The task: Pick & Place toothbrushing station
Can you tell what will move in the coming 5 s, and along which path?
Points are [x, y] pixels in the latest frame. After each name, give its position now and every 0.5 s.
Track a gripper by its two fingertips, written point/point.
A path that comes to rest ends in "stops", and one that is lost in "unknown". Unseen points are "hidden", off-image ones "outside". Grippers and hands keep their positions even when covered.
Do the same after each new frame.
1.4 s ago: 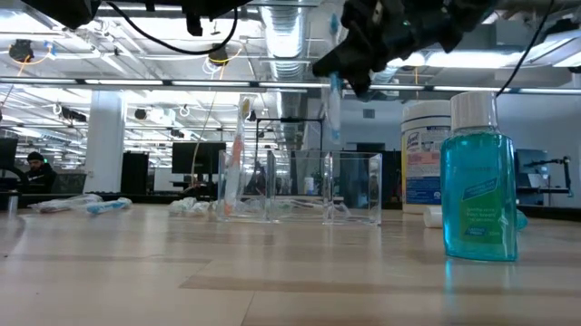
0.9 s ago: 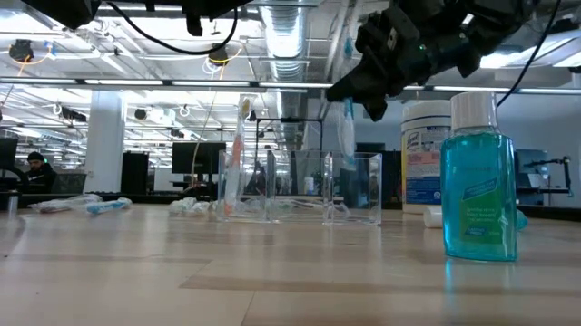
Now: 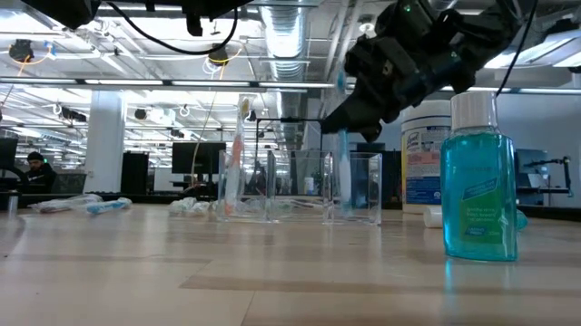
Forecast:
blue toothbrush in clear wrapper: [344, 142] [346, 145] [347, 147] [350, 151] [358, 154] [364, 156] stops
robot's right gripper: [321, 126]/[321, 128] [325, 124]/[324, 128] [329, 123]/[327, 127] [337, 115]/[333, 128] [354, 96]/[350, 111] [374, 83]/[369, 98] [405, 89]/[397, 105] [390, 81]/[386, 94] [427, 81]/[415, 97] [438, 79]/[424, 96] [451, 134]/[435, 144]

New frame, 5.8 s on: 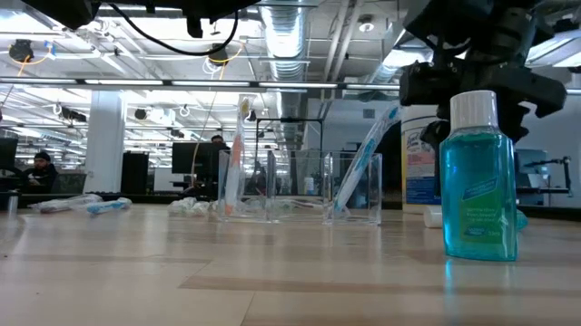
teal mouthwash bottle with white cap: [476, 218] [476, 218] [476, 218] [476, 218] [478, 218] [482, 219] [459, 188] [419, 136] [380, 85] [345, 35] [333, 9]
robot's right gripper: [450, 193]/[436, 195] [441, 191]/[429, 192] [440, 190]/[428, 192] [440, 191]/[428, 191] [441, 231]/[428, 226] [436, 226]/[429, 223] [433, 211]/[426, 210] [384, 142]/[377, 145] [340, 77]/[334, 82] [310, 24]/[308, 30] outside

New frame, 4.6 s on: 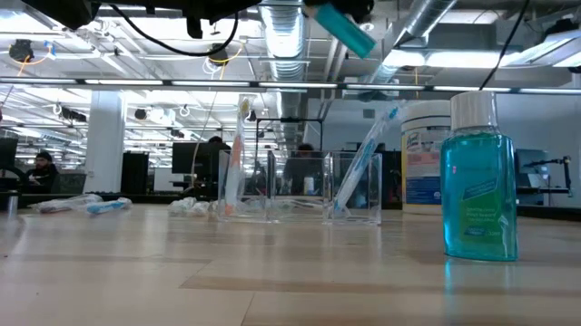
teal mouthwash bottle with white cap: [338, 24] [332, 5] [338, 7] [333, 23] [320, 48] [320, 76] [312, 99] [310, 110] [306, 121] [307, 128] [307, 134]
robot's right gripper: [308, 6]/[307, 13] outside outside outside/[317, 3] [297, 17]/[296, 25] [302, 47]/[302, 55] [296, 75]/[296, 81] [295, 81]/[295, 88] [291, 92]/[291, 98] [290, 96]/[291, 104] [290, 107]/[290, 113]

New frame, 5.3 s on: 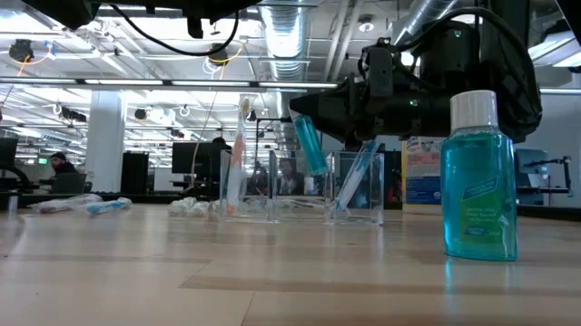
teal mouthwash bottle with white cap: [308, 138] [305, 139] [302, 140] [297, 155] [298, 158] [296, 165] [295, 172] [293, 178] stops
robot's left gripper: outside outside outside outside outside outside outside outside outside outside [244, 20]/[248, 16]
robot's right gripper: [290, 108]/[290, 113] [286, 108]/[287, 113] [283, 112]/[284, 116] [279, 124]/[280, 129] [278, 130]/[280, 135] [278, 126]/[279, 133] [278, 126]/[279, 132] [280, 97]/[280, 105] [291, 64]/[289, 74] [310, 37]/[307, 49] [322, 33]/[320, 44]

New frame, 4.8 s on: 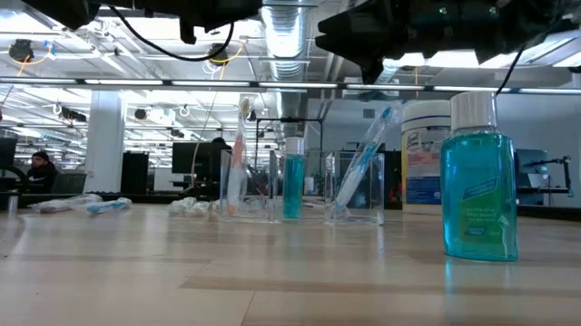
green toothbrush in clear wrapper: [192, 206] [192, 206] [192, 206] [192, 206] [192, 206] [192, 206] [193, 206] [193, 206] [193, 205] [193, 204] [199, 181]
robot's left gripper: [257, 9]/[261, 4] [218, 33]/[222, 28] [210, 98]/[215, 94] [202, 160]/[208, 156] [188, 187]/[195, 184] [176, 192]/[189, 188] [167, 199]/[182, 194] [175, 202]/[189, 195] [176, 209]/[189, 203] [186, 205]/[188, 204] [191, 197]/[191, 197]
robot's right gripper: [318, 30]/[315, 42] [320, 39]/[319, 50] [321, 50]/[319, 60] [321, 54]/[320, 64] [322, 57]/[321, 67] [322, 58]/[321, 68] [322, 58]/[321, 68] [322, 58]/[321, 68] [322, 58]/[321, 68] [323, 59]/[321, 69] [324, 63]/[322, 73]

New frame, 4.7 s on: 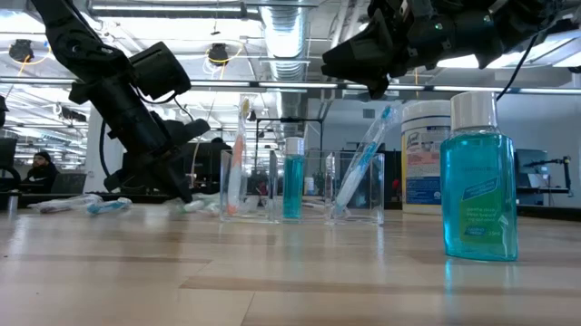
green toothbrush in clear wrapper: [193, 204] [202, 166] [214, 121] [227, 64] [240, 30] [260, 14] [288, 9] [303, 12] [303, 14] [303, 16] [310, 26]
robot's left gripper: [190, 200]/[190, 200] [196, 180]/[196, 180] [205, 123]/[205, 123] [219, 66]/[219, 66] [232, 37]/[232, 37] [249, 28]/[249, 28] [277, 24]/[277, 24] [292, 30]/[292, 30] [292, 30]/[292, 30] [291, 34]/[291, 34] [284, 19]/[284, 17]
robot's right gripper: [323, 60]/[321, 70] [324, 63]/[322, 73] [323, 62]/[322, 71] [321, 50]/[319, 60] [317, 20]/[316, 32] outside/[317, 0] outside outside outside outside outside

